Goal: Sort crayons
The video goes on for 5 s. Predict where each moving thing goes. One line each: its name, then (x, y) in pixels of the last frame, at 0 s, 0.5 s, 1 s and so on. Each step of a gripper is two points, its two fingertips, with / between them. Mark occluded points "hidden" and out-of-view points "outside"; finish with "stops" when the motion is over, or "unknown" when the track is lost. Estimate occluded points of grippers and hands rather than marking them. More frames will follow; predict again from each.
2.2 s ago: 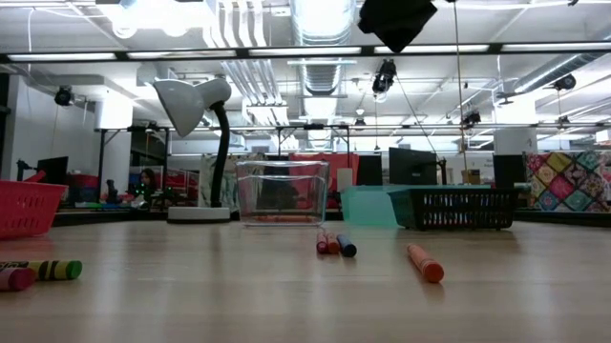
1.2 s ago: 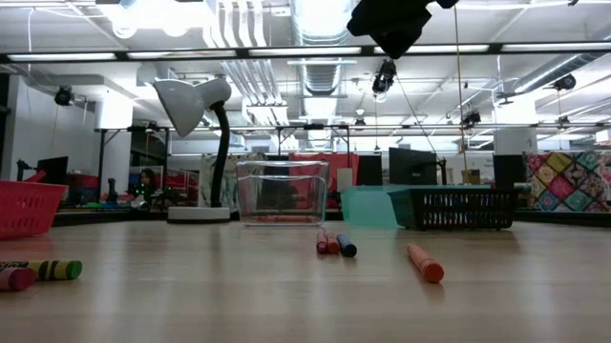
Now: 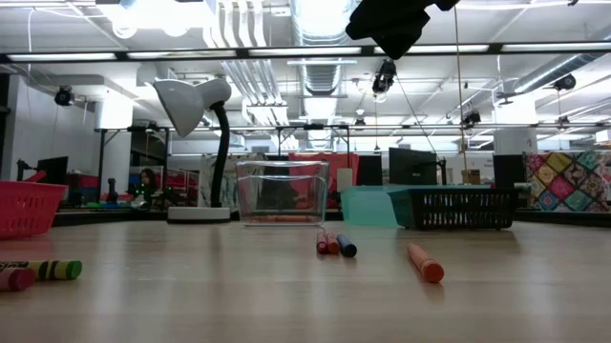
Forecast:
dark pink crayon: hidden hidden hidden hidden hidden hidden (211, 16) (232, 17) (244, 19) (253, 22) (258, 25)
robot's left gripper: outside outside outside outside outside outside (213, 8)/(213, 8) (244, 7)/(244, 7) (238, 14)/(238, 14) (256, 14)/(256, 14) (257, 13)/(257, 13)
robot's right gripper: (358, 26)/(355, 32) (357, 26)/(354, 31) (347, 12)/(345, 18) (355, 25)/(352, 30) outside outside outside (289, 34)/(290, 36) (279, 18)/(281, 25) (271, 1)/(274, 16) outside/(273, 8)

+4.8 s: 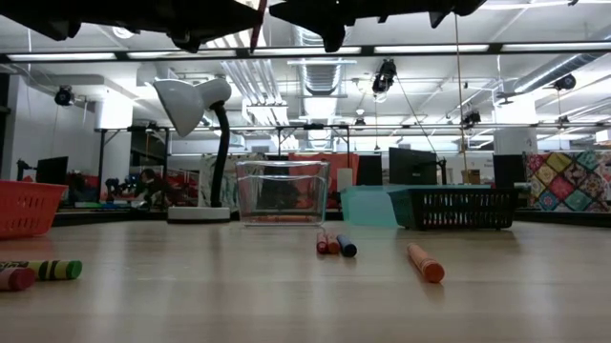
dark pink crayon: (258, 24) (258, 28) (262, 36) (284, 62) (301, 84) hidden hidden hidden hidden hidden hidden
robot's left gripper: (260, 18)/(260, 18) (256, 28)/(256, 28) (259, 29)/(259, 29) (258, 30)/(259, 28) (249, 45)/(255, 41) (249, 52)/(254, 49) (249, 52)/(254, 48) (251, 65)/(254, 53) (234, 47)/(235, 21) (51, 65)/(61, 37) outside
robot's right gripper: outside/(272, 9) outside/(275, 9) outside/(264, 5) outside (312, 80)/(312, 80) (431, 164)/(431, 164) (423, 171)/(423, 171) (355, 145)/(358, 146) (329, 123)/(332, 125) (328, 120)/(330, 122) (325, 117)/(327, 119)

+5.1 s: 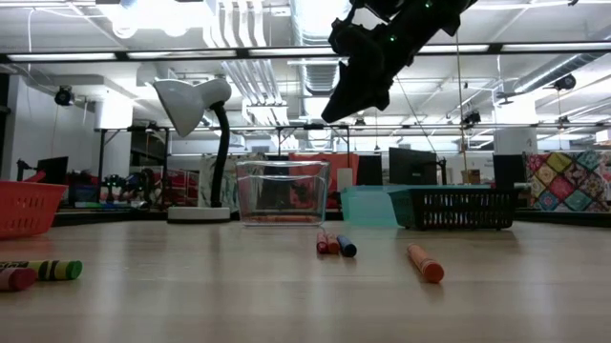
magenta crayon: hidden hidden hidden hidden hidden hidden hidden hidden (189, 16) (209, 15) (239, 8)
robot's left gripper: outside outside outside outside outside outside outside outside (183, 21)/(183, 21) outside outside
robot's right gripper: (325, 117)/(327, 119) (329, 121)/(331, 123) (331, 123)/(332, 125) (334, 127)/(335, 129) (322, 124)/(322, 127) (299, 20)/(296, 26) outside outside outside/(289, 2) outside/(286, 3) outside

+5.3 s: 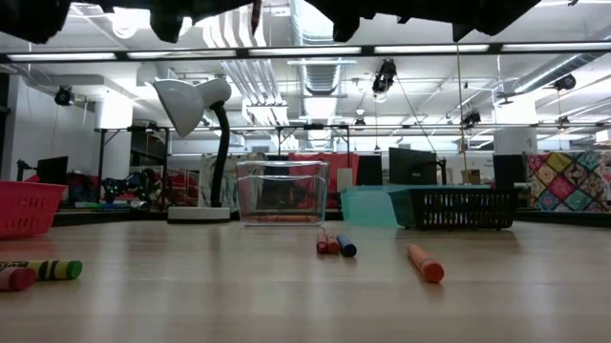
magenta crayon: (257, 5) (279, 4) (297, 3) (343, 71) (418, 151) hidden hidden hidden hidden hidden hidden
robot's left gripper: outside outside outside (275, 30)/(288, 21) (274, 44)/(287, 37) (274, 45)/(286, 38) (278, 22)/(290, 13) (213, 62)/(220, 55) outside outside outside
robot's right gripper: outside outside outside (310, 40)/(310, 41) (404, 162)/(404, 162) (411, 173)/(411, 170) (396, 156)/(396, 154) (370, 118)/(371, 119) (354, 107)/(354, 108) (353, 104)/(354, 105) (351, 95)/(351, 97)

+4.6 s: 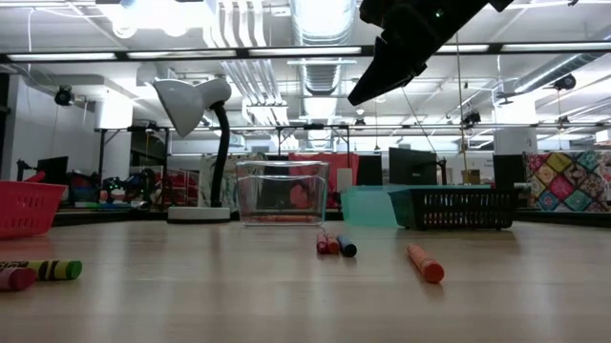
red-orange crayon: hidden hidden hidden hidden hidden hidden hidden hidden (209, 12) (230, 27) (250, 42)
robot's left gripper: outside outside outside outside outside outside outside outside (220, 7)/(220, 7) (257, 17)/(257, 17) (256, 34)/(256, 34)
robot's right gripper: (352, 101)/(353, 103) (351, 95)/(351, 97) (353, 96)/(353, 99) (359, 106)/(359, 109) (360, 109)/(360, 111) (355, 106)/(355, 108) (355, 106)/(355, 108) (355, 106)/(355, 108) (354, 103)/(353, 105) (325, 66)/(325, 68) (296, 15)/(297, 24)

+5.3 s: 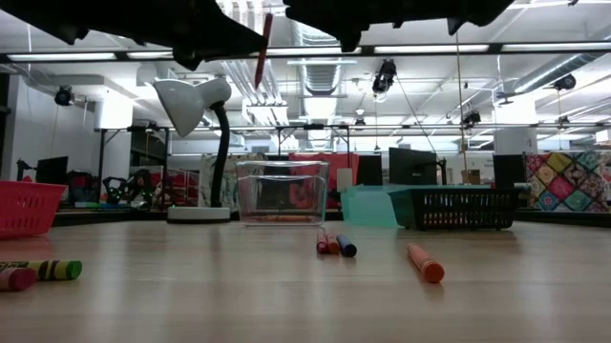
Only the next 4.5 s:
red-orange crayon: (263, 51) (269, 43) (275, 36) (275, 33) (276, 31) (277, 32) (275, 39) (284, 71) (294, 153) (292, 209)
robot's left gripper: (264, 44)/(264, 44) (275, 35)/(275, 35) (275, 28)/(275, 28) (275, 23)/(275, 23) (275, 24)/(275, 24) (277, 20)/(277, 20) (273, 31)/(274, 31) (268, 45)/(275, 36) (238, 64)/(249, 59) (229, 66)/(239, 61)
robot's right gripper: (285, 3)/(287, 14) (277, 1)/(279, 12) (277, 3)/(279, 12) (278, 5)/(279, 10) (277, 3)/(279, 12) (269, 11)/(272, 20) (261, 17)/(262, 19) (272, 54)/(273, 54) (281, 133)/(282, 133) (276, 164)/(278, 164)

